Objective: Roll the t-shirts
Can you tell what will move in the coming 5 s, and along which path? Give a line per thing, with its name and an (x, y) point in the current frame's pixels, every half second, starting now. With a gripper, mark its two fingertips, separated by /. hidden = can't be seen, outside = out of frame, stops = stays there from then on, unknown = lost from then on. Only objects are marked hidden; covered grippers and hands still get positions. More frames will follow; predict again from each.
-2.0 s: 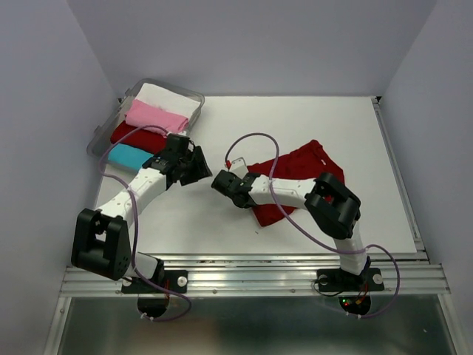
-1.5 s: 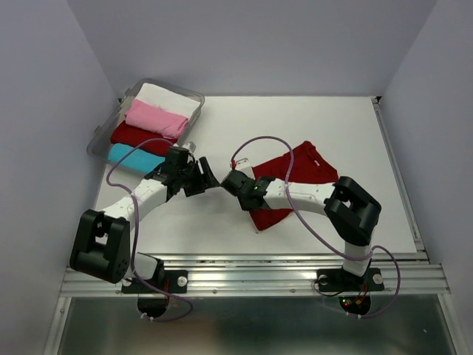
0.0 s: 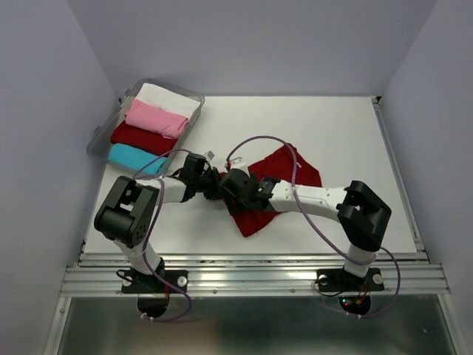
robot's left gripper: (232, 194)/(232, 194) (231, 196)/(231, 195) (230, 196)/(231, 195) (229, 195)/(230, 195) (217, 193)/(230, 186) (203, 171)/(216, 166) (212, 183)/(220, 180) (228, 184)/(228, 184) (241, 181)/(241, 181) (248, 180)/(248, 180) (251, 181)/(251, 181)
robot's right gripper: (232, 205)/(250, 197) (231, 216)/(247, 205) (236, 216)/(247, 207) (240, 211)/(242, 209) (236, 209)/(237, 209) (228, 205)/(229, 205) (232, 206)/(233, 206) (238, 202)/(239, 203) (246, 202)/(246, 202) (249, 203)/(256, 211) (266, 196)/(280, 201)

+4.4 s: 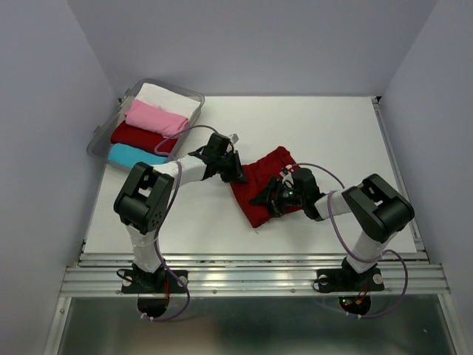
robot's left gripper: (247, 180)/(247, 180) (251, 180)/(251, 180) (248, 172)/(248, 172) (239, 179)/(239, 179) (237, 174)/(237, 174) (240, 180)/(240, 180) (242, 182)/(242, 182) (225, 158)/(227, 158) (198, 176)/(205, 172) (201, 187)/(217, 180) (214, 194)/(230, 187)
robot's right gripper: (248, 203)/(254, 211) (263, 197)/(277, 203) (257, 201)/(258, 201) (265, 210)/(265, 210) (267, 206)/(268, 206) (275, 206)/(276, 206) (277, 217)/(277, 217) (260, 198)/(270, 197) (249, 214)/(262, 209) (255, 213)/(255, 213) (245, 214)/(245, 214)

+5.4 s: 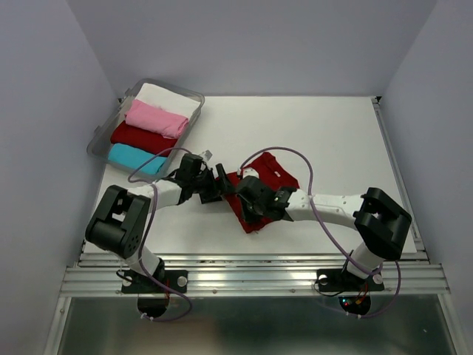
dark red t-shirt: (261, 192) (261, 193) (260, 193) (259, 194) (258, 194) (256, 196) (254, 198) (255, 200) stops
robot's left gripper: (222, 197)/(237, 191) (237, 195)/(237, 195) (234, 195)/(235, 195) (233, 196)/(234, 196) (227, 196)/(234, 192) (219, 191)/(234, 185) (216, 181)/(231, 176) (221, 180)/(227, 179) (225, 184)/(225, 184) (233, 186)/(233, 186) (240, 186)/(240, 186)
robot's right gripper: (243, 215)/(243, 215) (241, 215)/(250, 212) (229, 216)/(248, 205) (240, 221)/(245, 217) (238, 220)/(238, 220) (234, 218)/(235, 218) (235, 217)/(237, 217) (239, 219)/(240, 220) (242, 219)/(243, 219) (244, 219)/(245, 219) (247, 212)/(257, 216)

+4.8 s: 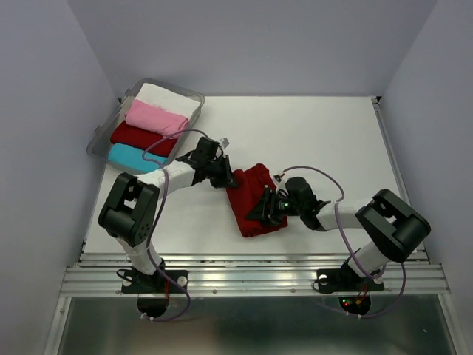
dark red t-shirt: (256, 201) (258, 201) (259, 201) (258, 201) (260, 203) (260, 203) (259, 203) (258, 201) (247, 204) stops
robot's left gripper: (238, 186)/(238, 186) (243, 186)/(243, 186) (247, 186)/(247, 186) (247, 177)/(247, 177) (240, 179)/(240, 179) (230, 163)/(230, 163) (204, 160)/(204, 160) (204, 176)/(204, 176) (203, 181)/(211, 178) (210, 181)/(210, 181) (224, 189)/(224, 189)
robot's right gripper: (244, 218)/(252, 222) (258, 207)/(266, 209) (251, 215)/(251, 215) (259, 210)/(259, 210) (265, 220)/(265, 220) (256, 204)/(262, 203) (239, 218)/(253, 212) (248, 214)/(248, 214) (236, 217)/(236, 217) (236, 213)/(237, 213) (243, 214)/(243, 214)

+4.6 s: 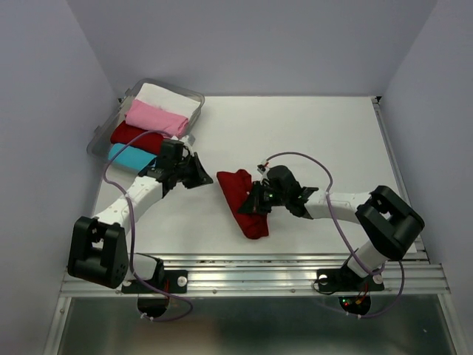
dark red t-shirt: (243, 203) (246, 204) (249, 205) (251, 205) stops
robot's left gripper: (212, 181)/(212, 181) (226, 189)/(226, 189) (233, 185)/(233, 185) (242, 182)/(242, 182) (246, 184)/(246, 184) (246, 184)/(246, 184) (246, 184)/(246, 184) (246, 185)/(246, 185) (244, 177)/(244, 177) (243, 183)/(243, 183) (243, 183)/(243, 183)
robot's right gripper: (237, 213)/(237, 213) (245, 212)/(245, 213) (251, 210)/(251, 210) (257, 207)/(257, 207) (262, 199)/(271, 203) (269, 196)/(269, 196) (255, 220)/(255, 220) (262, 228)/(262, 228) (265, 207)/(265, 207) (263, 224)/(263, 224) (264, 221)/(264, 221)

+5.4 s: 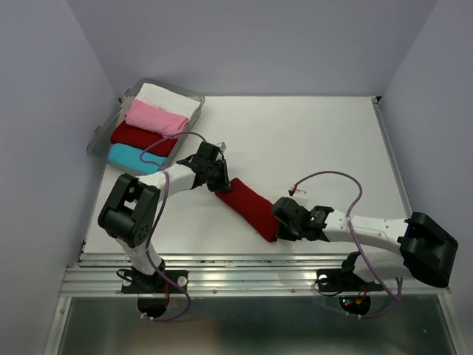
dark red t-shirt: (250, 210) (245, 210) (245, 210) (245, 210) (244, 208) (244, 206) (240, 203) (236, 202) (239, 202) stops
robot's left gripper: (232, 190)/(232, 190) (224, 195)/(224, 195) (226, 192)/(226, 192) (229, 187)/(229, 187) (229, 190)/(229, 190) (229, 191)/(229, 191) (228, 193)/(228, 193) (231, 184)/(231, 184) (224, 203)/(224, 203) (223, 202)/(223, 202) (219, 199)/(219, 199)
robot's right gripper: (278, 233)/(278, 233) (281, 214)/(281, 214) (275, 212)/(295, 223) (269, 219)/(282, 236) (269, 213)/(278, 232) (272, 204)/(279, 219) (273, 205)/(273, 206) (266, 200)/(267, 200) (267, 199)/(277, 205) (269, 187)/(281, 192) (268, 189)/(268, 189)

